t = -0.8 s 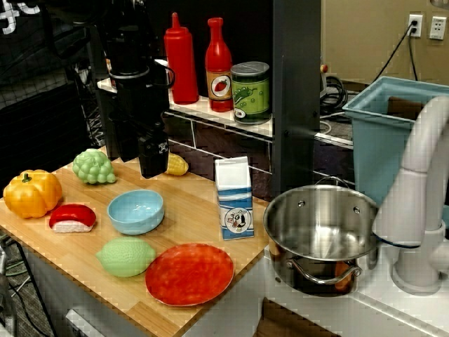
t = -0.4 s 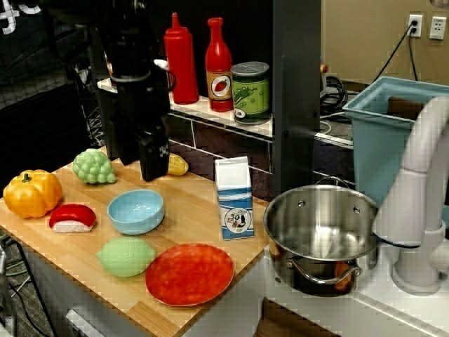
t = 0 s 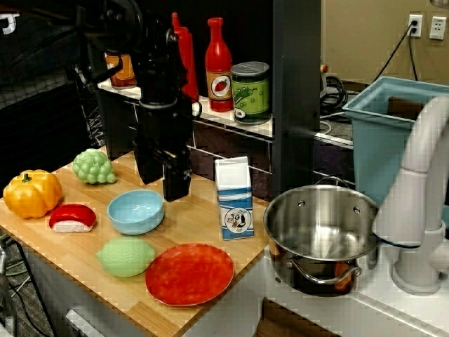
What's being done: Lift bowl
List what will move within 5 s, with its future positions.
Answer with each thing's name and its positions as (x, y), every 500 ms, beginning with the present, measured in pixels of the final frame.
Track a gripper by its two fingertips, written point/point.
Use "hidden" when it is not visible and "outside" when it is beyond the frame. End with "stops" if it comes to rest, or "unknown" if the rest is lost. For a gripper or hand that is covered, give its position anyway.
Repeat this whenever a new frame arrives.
light blue bowl: (136, 211) (136, 211) (136, 211) (136, 211) (136, 211) (135, 212) (130, 213) (123, 203) (126, 154) (120, 134) (114, 114)
black robot gripper: (149, 182)/(173, 199) (151, 201)/(173, 221) (145, 205)/(166, 226) (138, 207)/(159, 228) (137, 211)/(157, 230) (138, 215)/(155, 232) (135, 221)/(143, 231) (129, 209)/(137, 219) (133, 157)/(141, 166) (125, 133)/(134, 143) (118, 110)/(126, 119)

